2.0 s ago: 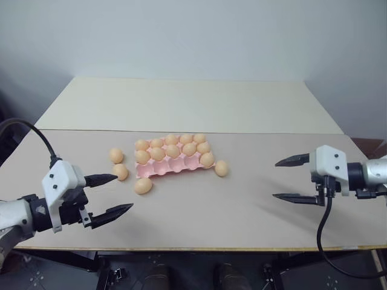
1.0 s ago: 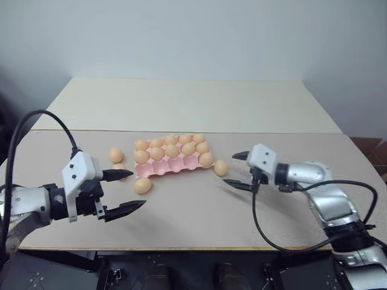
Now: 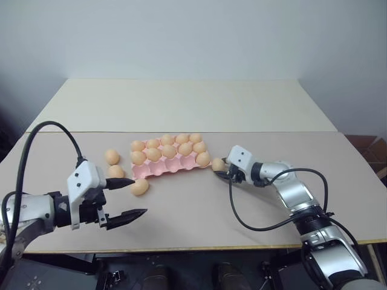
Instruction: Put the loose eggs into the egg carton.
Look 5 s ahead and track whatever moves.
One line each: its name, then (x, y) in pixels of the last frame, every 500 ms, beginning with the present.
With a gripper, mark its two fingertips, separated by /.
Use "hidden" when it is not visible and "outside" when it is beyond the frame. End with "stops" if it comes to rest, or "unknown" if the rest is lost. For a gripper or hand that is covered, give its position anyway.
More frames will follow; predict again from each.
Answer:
brown egg: (218, 166) (231, 156) (189, 152) (188, 160) (187, 161) (189, 161) (189, 161) (189, 161) (187, 161) (193, 160) (192, 160)
brown egg: (139, 187) (137, 188) (140, 187) (137, 188) (137, 188) (140, 187) (140, 187) (142, 188) (137, 204) (147, 168) (165, 159)
left gripper: (135, 181)/(148, 210) (134, 181)/(146, 208) (121, 182)/(135, 208) (115, 185)/(130, 210) (103, 191)/(122, 211) (103, 184)/(125, 200) (128, 183)/(149, 196) (137, 182)/(155, 191) (134, 196)/(149, 204) (146, 160)/(162, 169) (171, 147)/(182, 159)
right gripper: (221, 159)/(213, 172) (233, 150)/(226, 163) (192, 144)/(185, 161) (191, 144)/(184, 169) (213, 151)/(206, 176) (221, 155)/(212, 182) (226, 152)/(216, 178) (229, 149)/(218, 175) (230, 148)/(219, 173) (233, 148)/(221, 173) (239, 149)/(225, 173)

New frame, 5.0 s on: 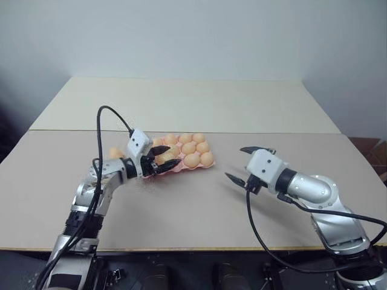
brown egg: (165, 159) (173, 164) (174, 164) (175, 164) (175, 164) (175, 164) (175, 164) (177, 164) (175, 164) stops
brown egg: hidden hidden (117, 173) (118, 173) (118, 173) (120, 173) (117, 175) (134, 145) (152, 154) (159, 167) (158, 167)
left gripper: (171, 147)/(182, 159) (146, 147)/(162, 165) (83, 174)/(108, 188) (90, 167)/(116, 174) (109, 163)/(132, 168) (114, 169)/(137, 173) (109, 171)/(129, 173) (129, 140)/(149, 146) (146, 145)/(164, 155) (134, 151)/(153, 163) (76, 170)/(102, 179)
right gripper: (239, 149)/(225, 173) (242, 149)/(228, 172) (239, 144)/(227, 170) (235, 145)/(223, 169) (239, 146)/(227, 171) (241, 148)/(229, 173) (242, 147)/(230, 171) (246, 146)/(232, 170) (257, 147)/(241, 170) (256, 147)/(239, 169) (252, 146)/(236, 168)

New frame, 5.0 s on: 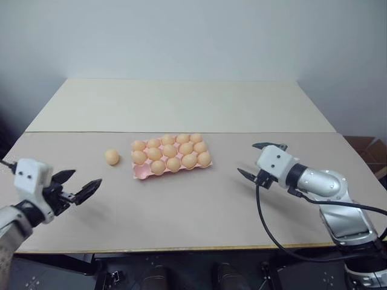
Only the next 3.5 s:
brown egg: (112, 157) (115, 156) (114, 156) (116, 156) (117, 153) (121, 153) (130, 160) (140, 168)
left gripper: (76, 170)/(102, 179) (85, 156)/(111, 161) (91, 144)/(116, 145) (109, 151)/(132, 153) (110, 149)/(129, 150) (113, 147)/(132, 150) (122, 151)/(141, 158) (132, 155)/(150, 165)

